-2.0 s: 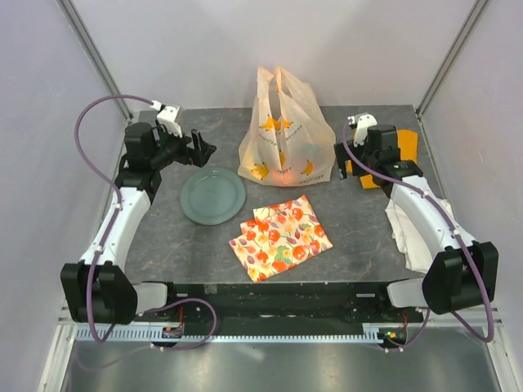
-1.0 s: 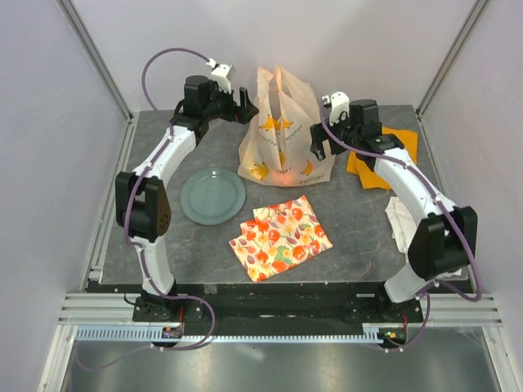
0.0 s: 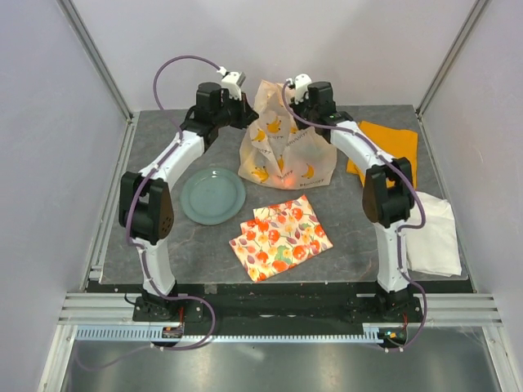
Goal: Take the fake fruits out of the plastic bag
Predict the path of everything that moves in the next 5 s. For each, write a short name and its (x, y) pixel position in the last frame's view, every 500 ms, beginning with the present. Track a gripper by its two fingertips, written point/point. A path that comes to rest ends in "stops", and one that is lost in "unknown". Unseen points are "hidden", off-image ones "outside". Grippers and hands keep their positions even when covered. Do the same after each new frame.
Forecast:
banana-print plastic bag: (288, 141) (301, 157) (301, 162) (301, 162) (301, 158) (304, 150) (305, 154) (308, 162) (310, 161) (300, 160) (298, 162)
fake orange: (285, 180) (294, 186) (294, 187) (294, 187) (294, 186) (294, 185) hidden hidden hidden hidden (302, 171)
robot's left gripper: (259, 116)/(259, 116) (271, 159)/(271, 159) (257, 140)/(274, 151) (266, 130)/(284, 137) (275, 131)/(275, 131) (281, 82)/(281, 82) (279, 89)/(279, 89) (264, 189)/(264, 189) (272, 153)/(272, 153) (273, 153)/(273, 153) (267, 166)/(267, 166)
robot's right gripper: (296, 117)/(296, 117) (348, 159)/(348, 159) (335, 149)/(358, 135) (304, 175)/(321, 159) (308, 168)/(308, 168) (353, 86)/(353, 86) (360, 92)/(360, 92) (360, 187)/(372, 181) (318, 150)/(325, 142) (307, 187)/(313, 181) (308, 184)/(314, 178)

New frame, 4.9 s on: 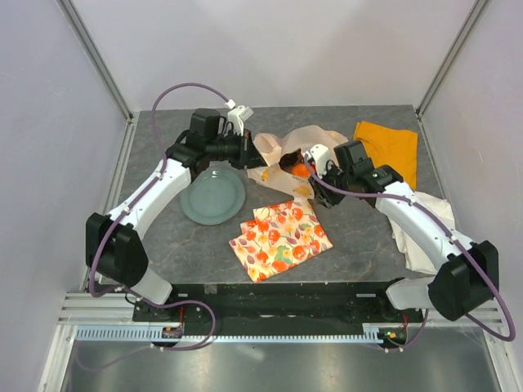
fake orange: (302, 170) (299, 173) (299, 183) (299, 178) (298, 176) (298, 166) (298, 157) (287, 160) (275, 171) (277, 176) (275, 181)
robot's left gripper: (268, 163)/(268, 163) (266, 167)/(266, 167) (265, 167)/(265, 167) (260, 187)/(260, 187) (258, 187)/(258, 187) (258, 187)/(258, 187) (257, 167)/(260, 168) (235, 144)/(247, 168) (265, 150)/(264, 181) (284, 162)/(277, 192) (281, 173)/(276, 190)
robot's right gripper: (314, 201)/(319, 195) (302, 179)/(305, 175) (311, 216)/(315, 211) (299, 183)/(314, 169) (291, 186)/(308, 171) (294, 184)/(308, 172) (297, 165)/(311, 149) (288, 165)/(294, 157) (276, 188)/(276, 173) (278, 191)/(278, 174) (279, 193)/(280, 173)

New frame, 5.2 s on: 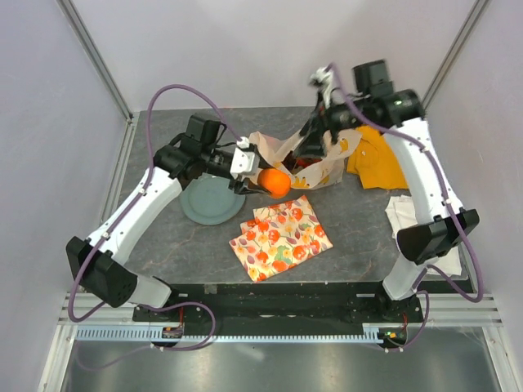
banana-print plastic bag: (300, 160) (298, 160) (298, 160) (298, 160) (298, 160) (298, 160) (298, 160) (298, 159) (298, 160) (296, 171) (287, 186)
fake orange: (275, 183) (208, 143) (200, 168) (197, 184) (196, 185) (198, 187) stops
robot's left gripper: (274, 173)/(271, 190) (197, 137)/(202, 135) (195, 170)/(200, 162) (193, 187)/(200, 179) (188, 187)/(201, 175) (160, 172)/(180, 164) (244, 166)/(259, 182) (271, 144)/(271, 144) (264, 156)/(264, 156) (246, 157)/(246, 157) (240, 172)/(240, 172)
robot's right gripper: (294, 153)/(299, 135) (315, 134)/(326, 122) (314, 133)/(325, 122) (314, 134)/(325, 124) (314, 133)/(325, 123) (318, 133)/(331, 121) (316, 159)/(328, 146) (321, 158)/(335, 147) (306, 174)/(317, 156) (294, 212)/(299, 202) (281, 193)/(285, 183)

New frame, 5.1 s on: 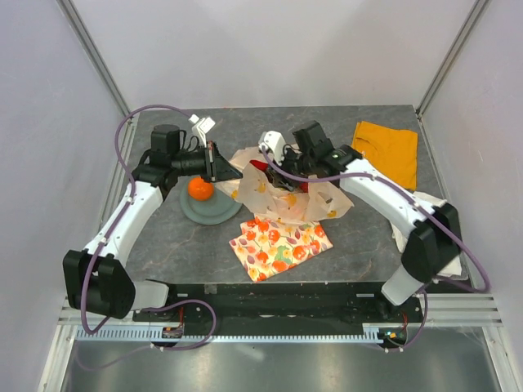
banana-print plastic bag: (286, 188) (278, 182) (276, 178) (277, 180) (279, 181) (276, 182) (278, 181) (276, 181) (272, 183) (269, 185) (268, 186)
robot's left gripper: (242, 175)/(242, 175) (239, 168)/(239, 168) (240, 175)/(240, 175) (236, 176)/(236, 176) (237, 178)/(237, 178) (235, 176)/(235, 176) (233, 177)/(233, 177) (232, 182)/(232, 182) (226, 192)/(226, 192) (225, 201)/(225, 201) (224, 202)/(224, 202)
robot's right gripper: (274, 185)/(278, 176) (259, 174)/(270, 161) (252, 164)/(264, 155) (283, 199)/(292, 187) (275, 160)/(280, 151) (264, 169)/(265, 168) (260, 184)/(260, 183) (259, 207)/(262, 195) (254, 184)/(264, 166) (258, 185)/(266, 171) (261, 183)/(269, 170)

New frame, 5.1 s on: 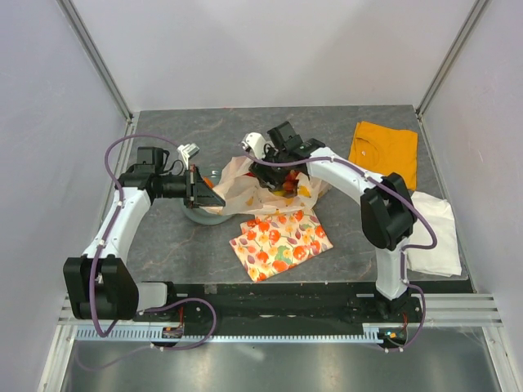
banana-print plastic bag: (268, 186) (270, 186) (272, 183) (268, 182) (270, 183) (271, 180) (272, 179) (273, 185) (274, 190) (274, 190) (277, 180)
fake yellow banana: (277, 194) (277, 194) hidden hidden (279, 194) hidden hidden hidden (283, 190) hidden (276, 166)
robot's left gripper: (224, 203)/(224, 203) (224, 205)/(224, 205) (224, 205)/(224, 205) (224, 205)/(224, 205) (223, 207)/(223, 207) (223, 205)/(223, 205) (224, 182)/(224, 182) (225, 182)/(225, 182) (225, 199)/(225, 199) (225, 197)/(225, 197) (228, 177)/(228, 177)
robot's right gripper: (262, 185)/(269, 172) (265, 181)/(272, 168) (262, 211)/(264, 197) (264, 186)/(268, 174) (262, 196)/(268, 183) (268, 198)/(271, 190) (288, 190)/(290, 181) (297, 205)/(302, 178) (300, 194)/(306, 171) (290, 197)/(289, 175) (289, 184)/(289, 175)

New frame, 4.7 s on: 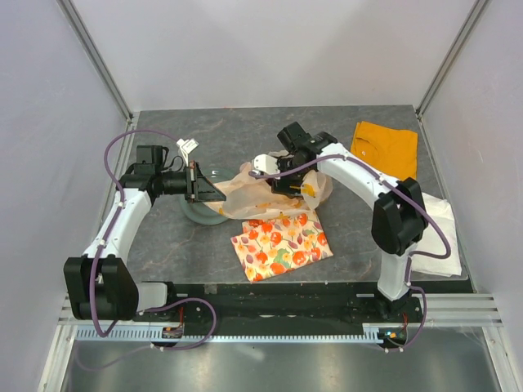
banana-print plastic bag: (274, 189) (279, 176) (297, 159) (289, 162) (285, 163) stops
fake yellow banana: hidden (276, 166) (306, 137) (262, 130) (205, 167) (175, 192) hidden hidden (199, 204) stops
robot's left gripper: (225, 197)/(225, 197) (231, 160)/(231, 160) (268, 127)/(269, 127) (208, 90)/(220, 94) (169, 83)/(191, 103) (145, 96)/(175, 111) (145, 104)/(173, 115) (150, 108)/(177, 119) (153, 105)/(178, 116) (180, 97)/(200, 100) (227, 155)/(247, 162)
robot's right gripper: (290, 197)/(289, 179) (294, 177)/(295, 167) (325, 146)/(329, 136) (286, 151)/(289, 137) (205, 201)/(205, 188) (195, 209)/(201, 200) (196, 211)/(203, 204) (190, 224)/(205, 205) (191, 225)/(205, 202) (256, 165)/(264, 134) (263, 175)/(272, 163)

